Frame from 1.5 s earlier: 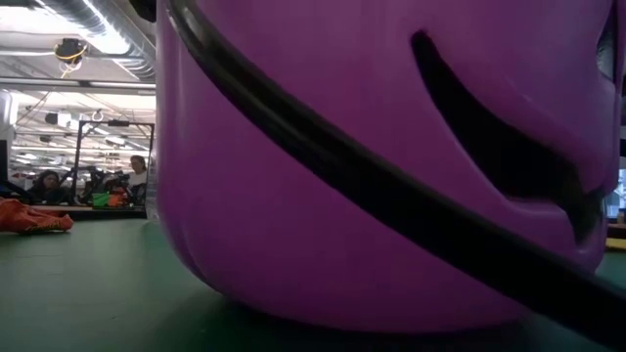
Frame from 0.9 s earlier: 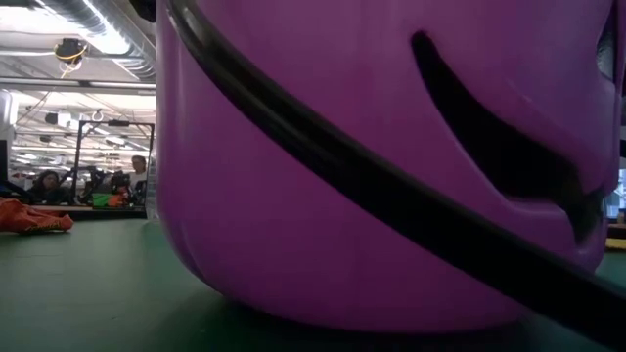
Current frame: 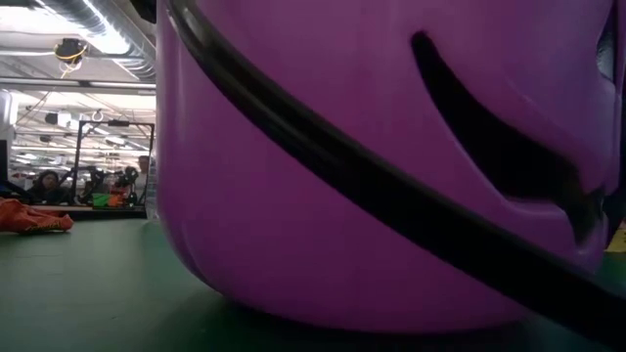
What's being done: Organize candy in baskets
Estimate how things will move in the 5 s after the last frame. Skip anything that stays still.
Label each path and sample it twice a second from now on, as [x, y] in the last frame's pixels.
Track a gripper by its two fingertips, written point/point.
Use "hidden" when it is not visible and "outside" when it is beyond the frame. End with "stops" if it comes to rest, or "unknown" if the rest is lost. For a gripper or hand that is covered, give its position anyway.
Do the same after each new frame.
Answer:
left gripper: outside outside outside outside outside outside [56, 135]/[67, 132] [40, 147]/[51, 144] [11, 180]/[24, 176] [3, 223]/[13, 214] [2, 233]/[10, 224]

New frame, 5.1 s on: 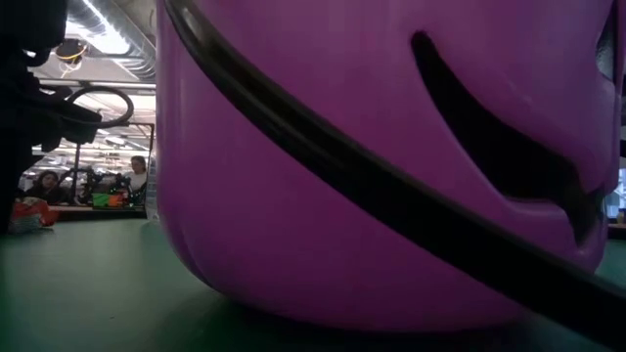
orange candy packet: [23, 215] [55, 172] hidden hidden hidden hidden hidden hidden hidden hidden hidden
left gripper: [2, 233]/[10, 225] [46, 187]/[55, 181] outside outside outside outside outside outside outside outside outside

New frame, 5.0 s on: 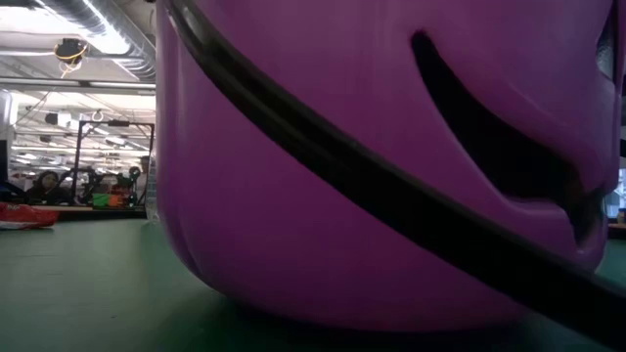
left gripper: outside outside outside outside [176, 96]/[180, 83] [135, 117]/[141, 99] [82, 143]/[93, 136] [39, 167]/[56, 167] [22, 185]/[44, 184] [10, 207]/[32, 204] [12, 224]/[23, 218]

